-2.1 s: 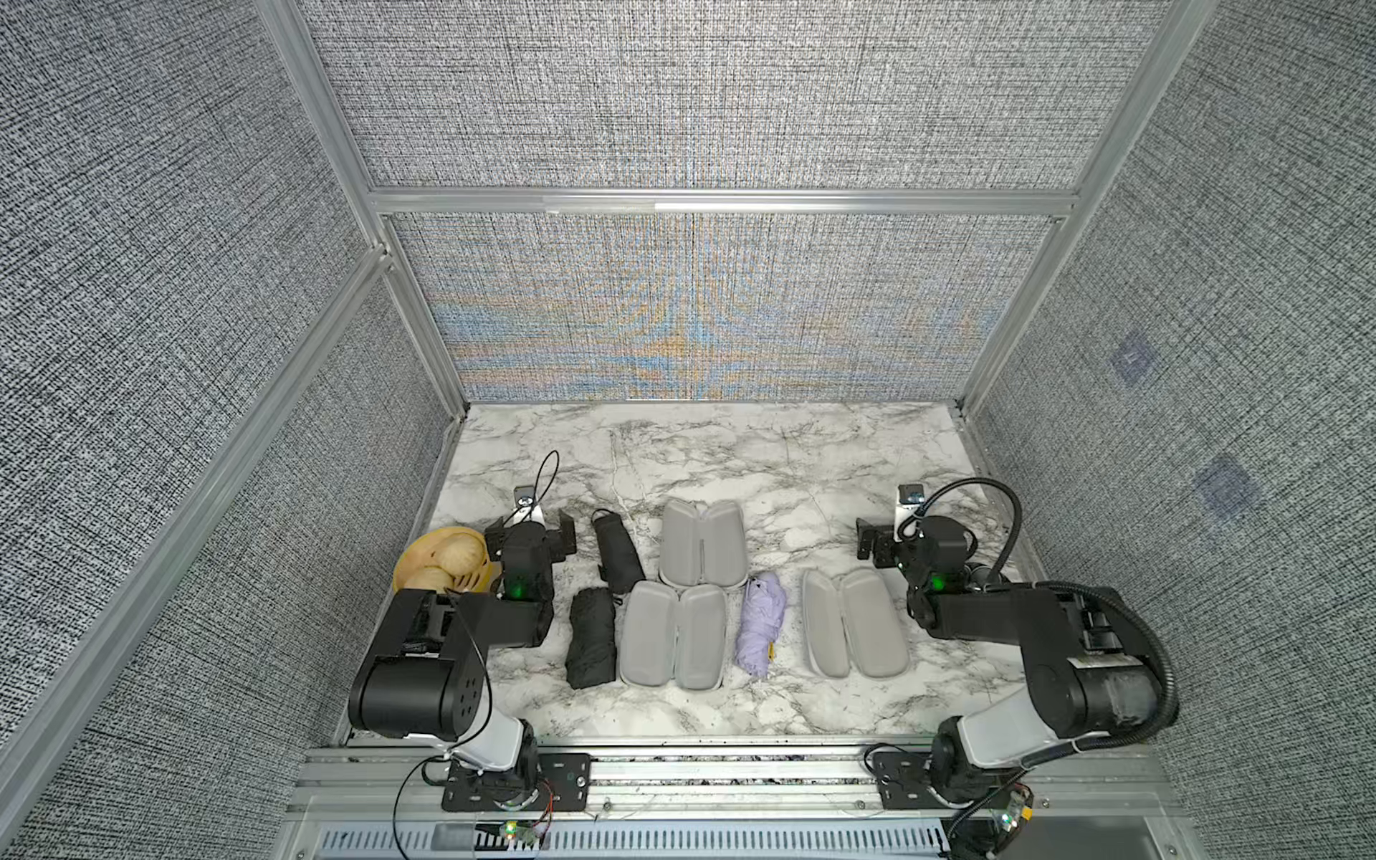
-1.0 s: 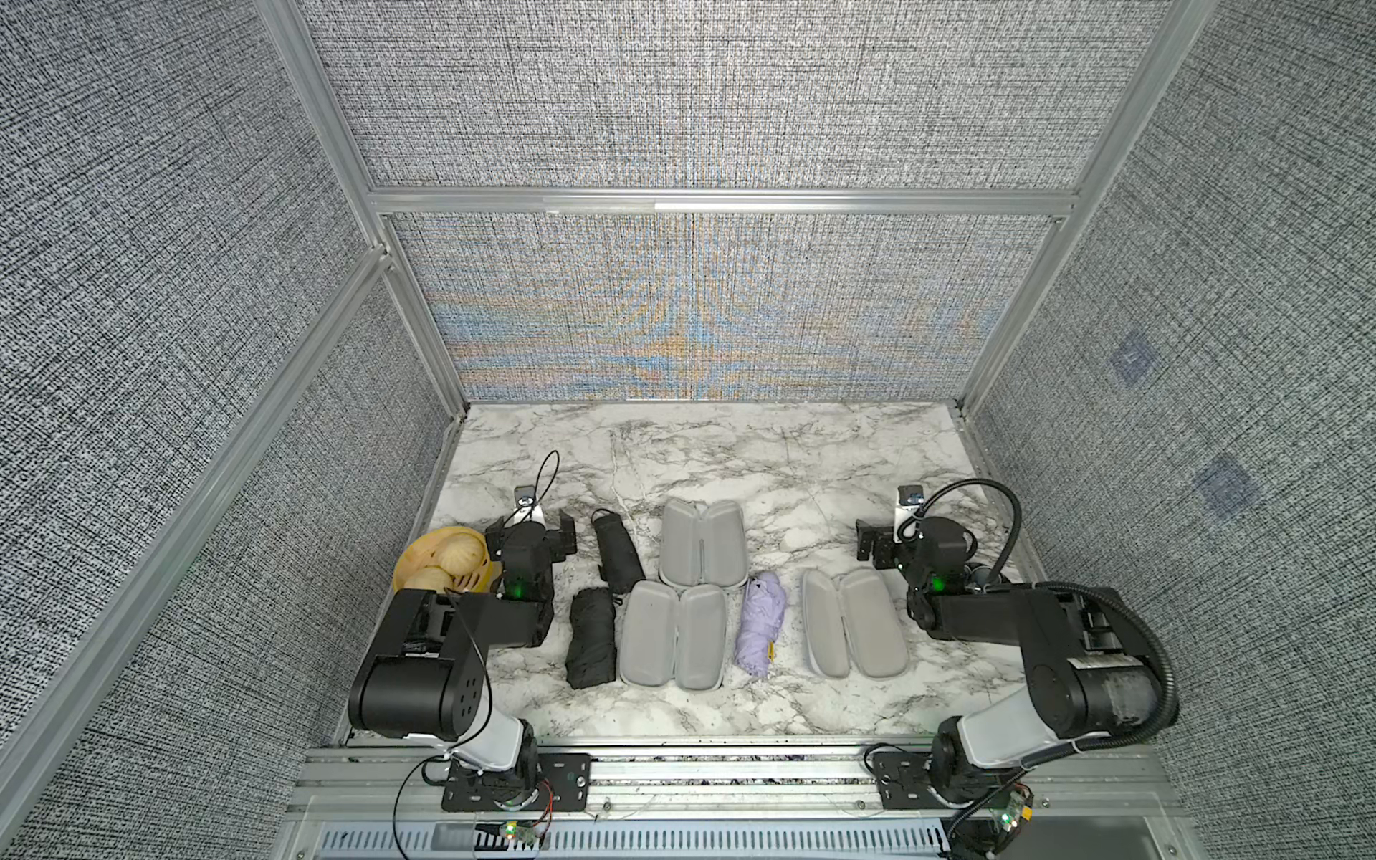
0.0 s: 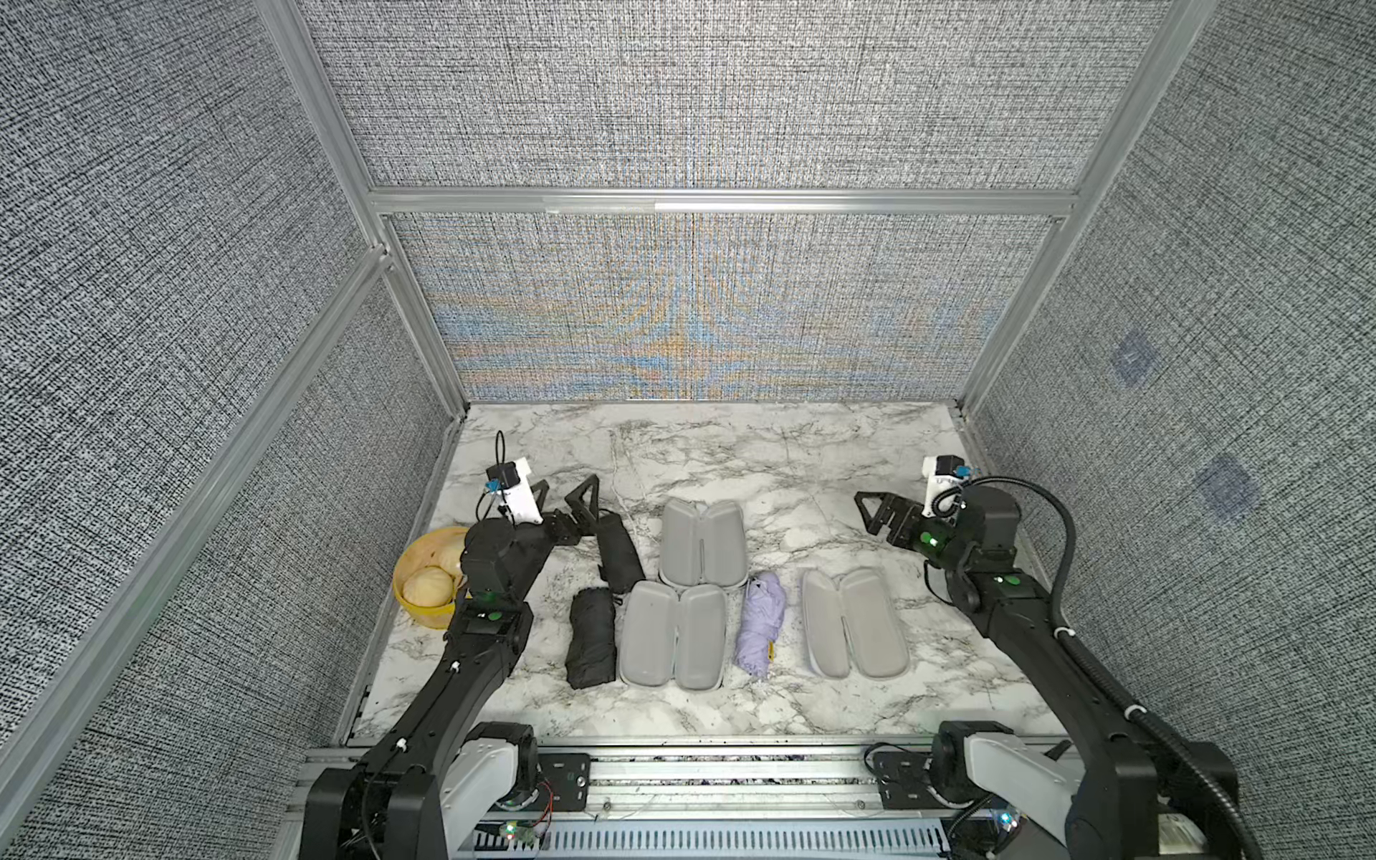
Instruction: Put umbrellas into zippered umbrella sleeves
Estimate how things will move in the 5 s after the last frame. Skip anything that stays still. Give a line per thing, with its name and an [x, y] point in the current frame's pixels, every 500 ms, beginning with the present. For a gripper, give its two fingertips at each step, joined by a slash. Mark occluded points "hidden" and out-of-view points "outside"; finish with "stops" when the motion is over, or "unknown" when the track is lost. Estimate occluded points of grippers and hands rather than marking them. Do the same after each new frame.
black folded umbrella: [591, 636] [591, 636] [591, 637] [590, 638] [589, 636] [591, 621] [618, 630] [637, 639] stops
robot's left gripper: [547, 481]/[594, 478] [592, 516]/[637, 508] [563, 621]/[610, 608] [566, 639]/[611, 630] [569, 648]/[611, 641] [580, 629]/[604, 627] [609, 630]/[635, 631] [633, 638]/[659, 642] stops
robot's right gripper: [859, 494]/[897, 506] [782, 509]/[822, 506] [743, 539]/[780, 525] [744, 547]/[781, 532] [748, 553]/[784, 538] [748, 556]/[784, 541] [748, 557]/[784, 544] stops

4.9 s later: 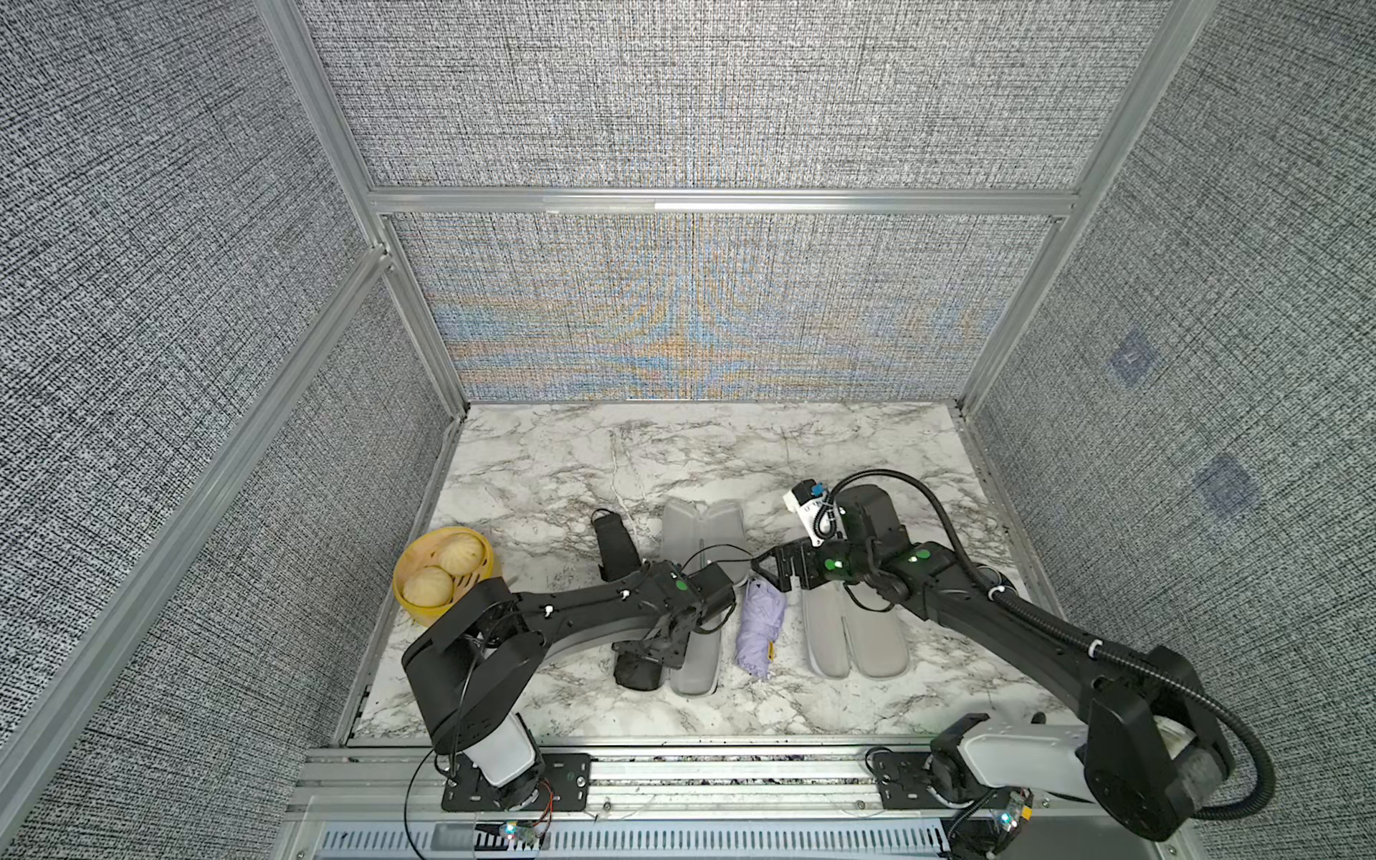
black zippered case with grey lining: [669, 639] [667, 639] [667, 639] [665, 638] [659, 638] [654, 637] [649, 636] [642, 637] [636, 638] stops
robot's left gripper: [627, 640]/[662, 650] [615, 621]/[668, 632] [603, 620]/[647, 621] [612, 625]/[652, 624] [631, 631]/[666, 633] [619, 619]/[655, 619] [614, 625]/[643, 623] [613, 619]/[646, 617] [570, 626]/[612, 619] [561, 631]/[611, 621] [592, 629]/[621, 622]
robot's right gripper: [753, 563]/[791, 550] [750, 565]/[785, 554] [725, 611]/[746, 601] [722, 629]/[724, 628] [699, 623]/[699, 623] [686, 623]/[687, 622] [674, 624]/[685, 617] [667, 628]/[680, 620] [652, 632]/[668, 623] [635, 642]/[653, 631] [635, 645]/[666, 630]

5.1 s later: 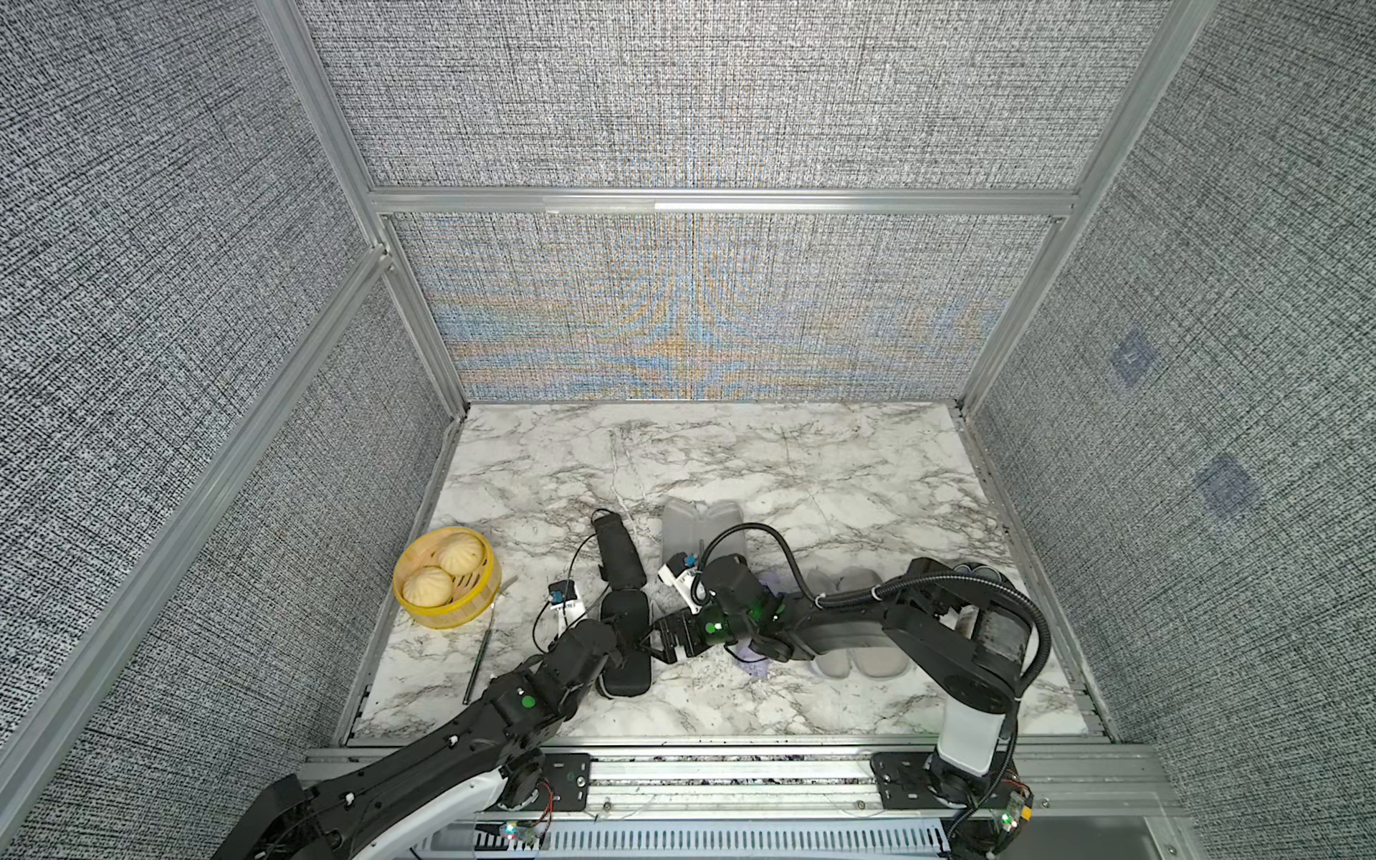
black zippered case with grey lining: [626, 643] [632, 636] [647, 633] [652, 633] [653, 635] [652, 631] [653, 615] [656, 616] [665, 635] stops
robot's left gripper: [593, 630]/[620, 623] [614, 622]/[627, 617] [637, 619]/[648, 615] [644, 622]/[651, 620] [635, 620]/[641, 618] [632, 619]/[637, 617] [634, 604]/[638, 601] [640, 599]/[656, 594] [608, 620]/[647, 611] [620, 630]/[664, 624] [634, 615]/[672, 611]
robot's right gripper: [637, 642]/[670, 627] [634, 637]/[657, 629] [648, 635]/[669, 629] [655, 638]/[677, 633] [657, 635]/[682, 630] [649, 640]/[672, 635] [647, 621]/[658, 622] [653, 620]/[663, 620] [661, 640]/[671, 639] [670, 637]/[678, 633] [652, 642]/[658, 638]

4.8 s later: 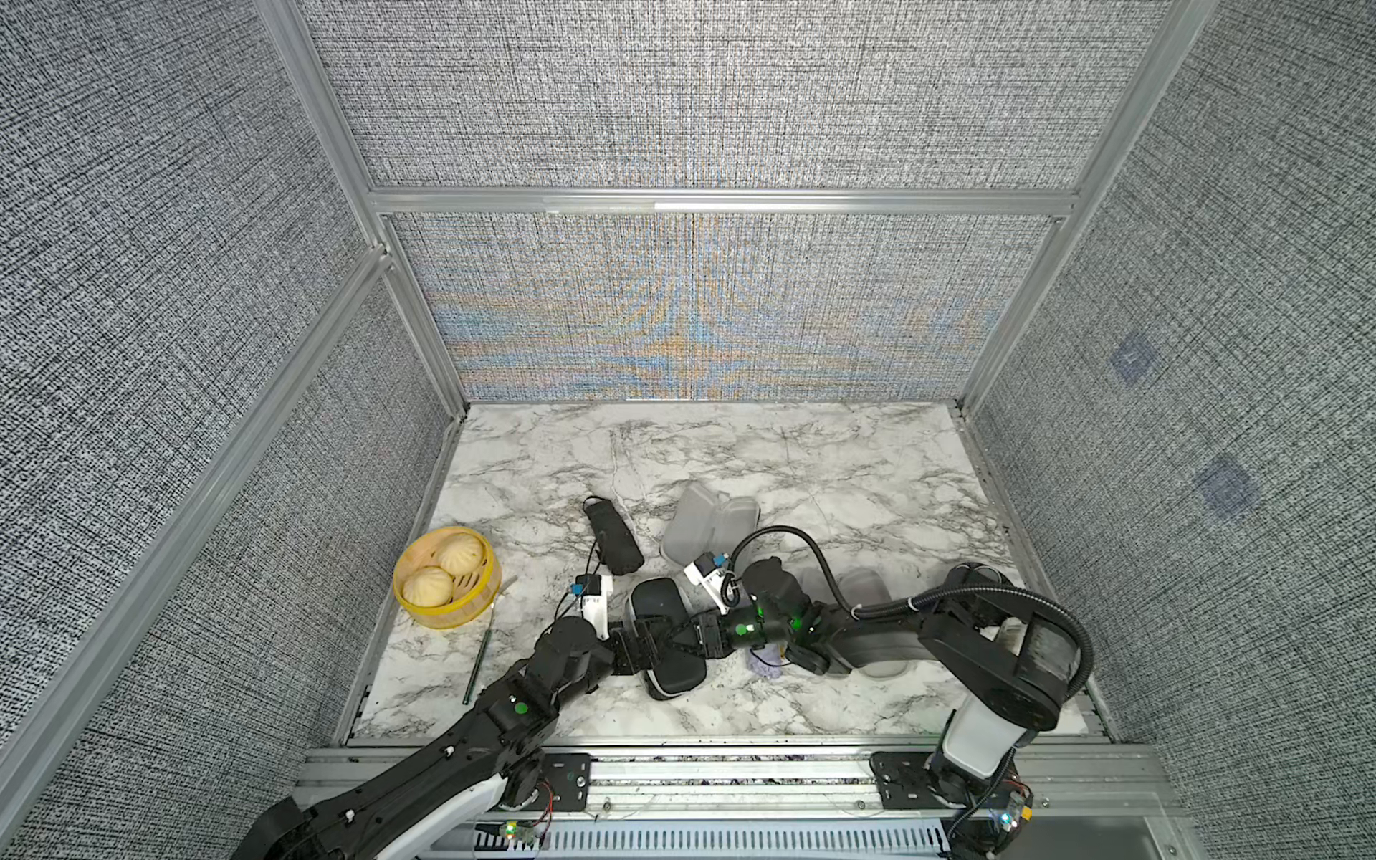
black zippered case with grey lining: [667, 639] [664, 641] [661, 644] [672, 635] [686, 622] stops
robot's left gripper: [631, 625]/[671, 622] [643, 611]/[670, 607] [652, 608]/[666, 606] [665, 603]/[680, 602] [685, 583]/[698, 583] [704, 570]/[715, 574] [708, 576]/[719, 579] [710, 581]/[721, 584] [713, 583]/[724, 586] [713, 585]/[725, 587] [703, 580]/[716, 581]
robot's right gripper: [664, 638]/[671, 635] [651, 642]/[657, 638] [654, 644]/[663, 639] [673, 621]/[692, 608] [726, 612]/[737, 596] [742, 636]/[743, 627] [718, 635]/[720, 624] [719, 624]/[723, 603] [720, 624]/[721, 617] [718, 636]/[719, 635] [710, 667]/[710, 666]

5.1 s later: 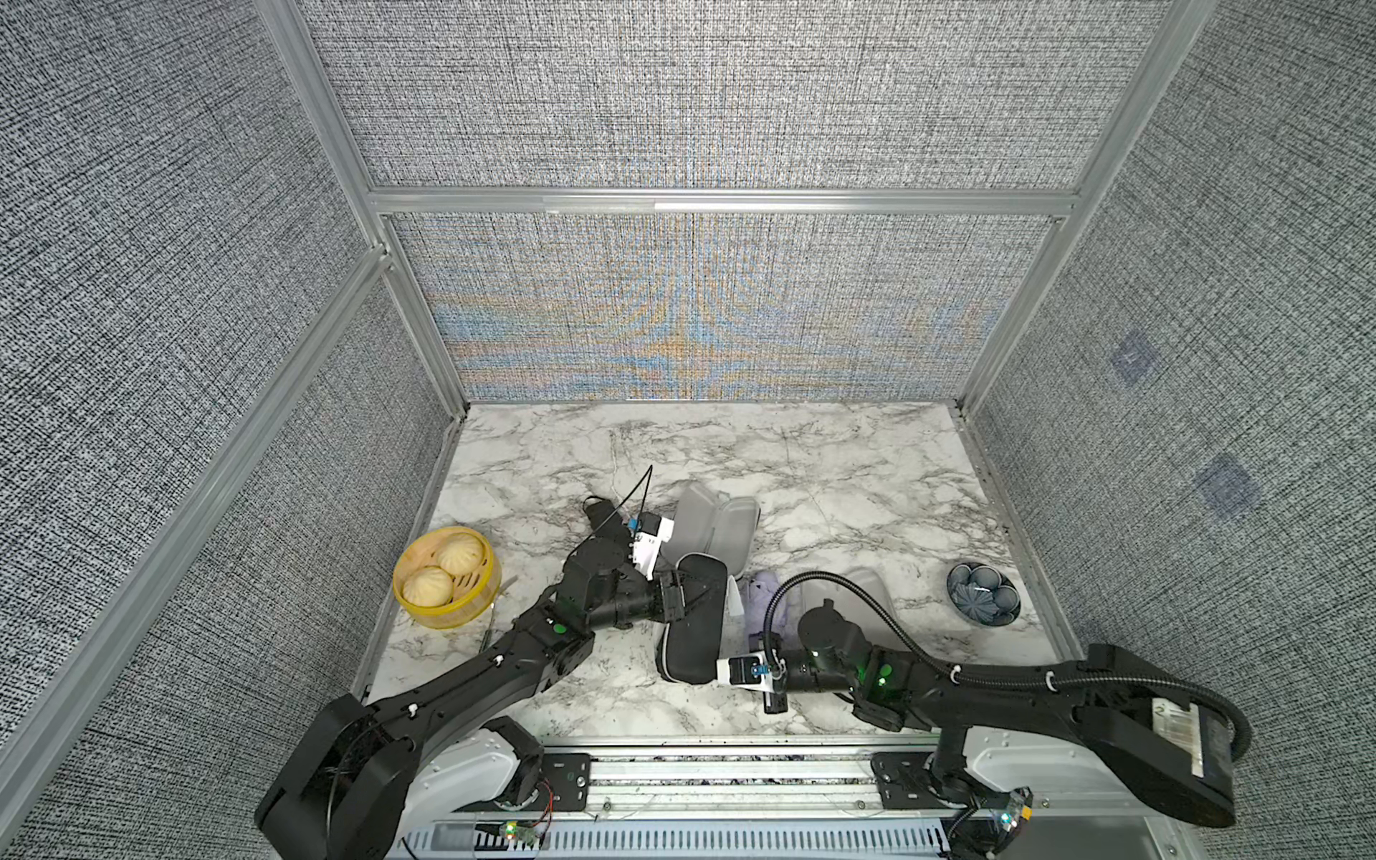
black zippered case with grey lining: [692, 619] [688, 621] [675, 615] [668, 615] [649, 619] [633, 626] [624, 632] [628, 625] [637, 620] stops
robot's left gripper: [703, 580]/[716, 581] [698, 583]/[711, 584] [678, 576]/[693, 576] [663, 577]/[679, 574] [643, 587]/[658, 582] [623, 599]/[639, 593] [601, 626]/[633, 613] [588, 640]/[635, 625] [576, 634]/[626, 619] [581, 602]/[632, 590] [600, 600]/[641, 591]
robot's right gripper: [708, 676]/[708, 674] [698, 693]/[698, 691] [682, 685]/[682, 684] [663, 683]/[663, 682] [660, 677]/[660, 675] [655, 680]/[656, 679] [665, 668]/[665, 667] [681, 633]/[681, 633] [695, 620]/[696, 619] [696, 625]/[696, 625] [694, 631]/[694, 630]

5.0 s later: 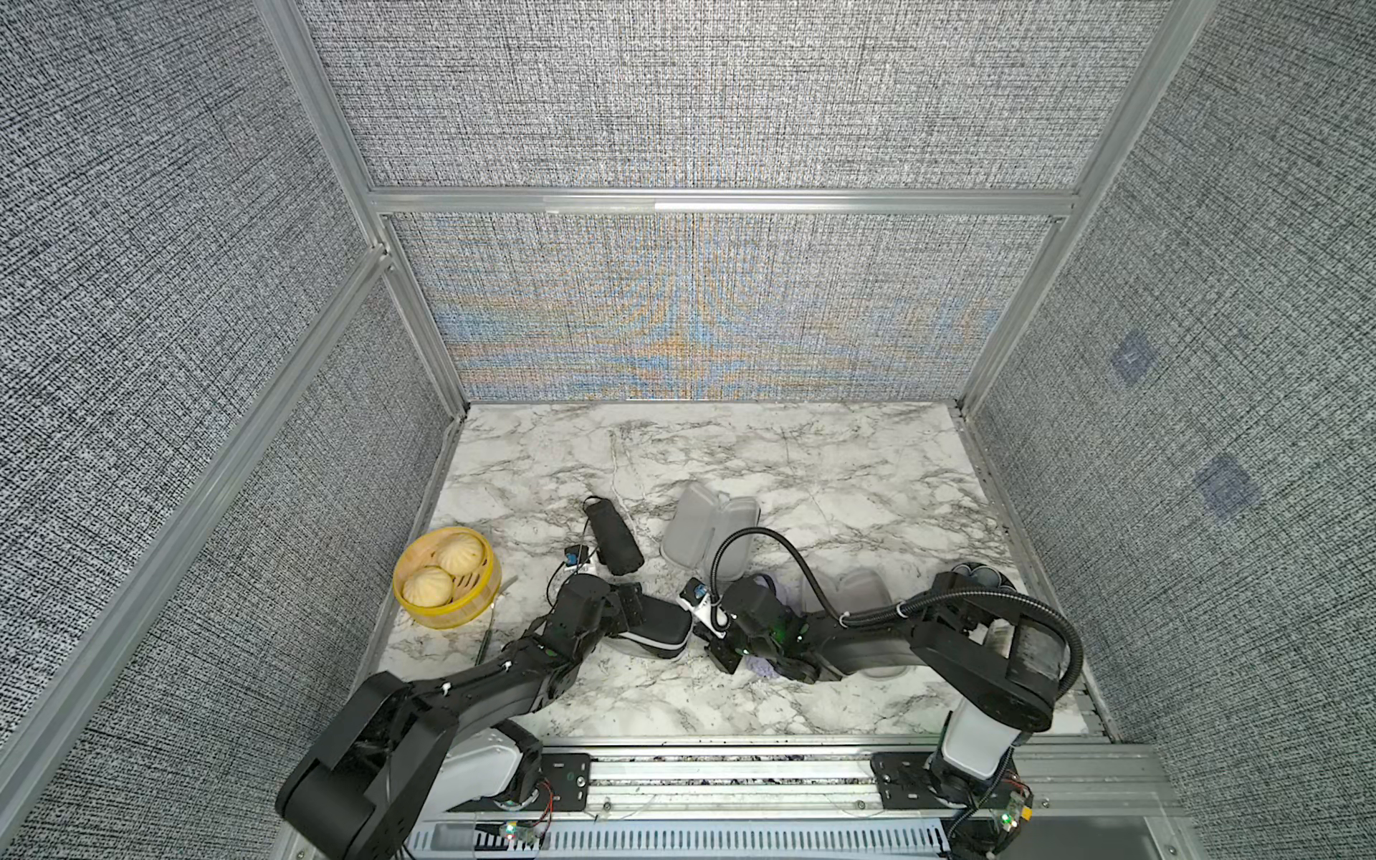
black zippered case with grey lining: [641, 619] [645, 630] [646, 639] [647, 645] [647, 647] [647, 645] [653, 644] [651, 637] [646, 628] [644, 621] [643, 615]
robot's left gripper: [598, 602]/[640, 592] [606, 606]/[644, 597] [598, 632]/[644, 623] [594, 638]/[642, 631] [584, 651]/[633, 638] [601, 651]/[641, 641] [609, 645]/[635, 637] [615, 628]/[632, 623] [594, 608]/[617, 600] [582, 610]/[628, 599] [656, 593]/[682, 595]
robot's right gripper: [694, 631]/[694, 630] [699, 637]/[699, 636] [695, 636]/[696, 635] [700, 633]/[700, 632] [702, 632]/[702, 631] [699, 632]/[700, 632] [708, 639]/[708, 638] [712, 656]/[712, 655] [691, 625]/[692, 624] stops

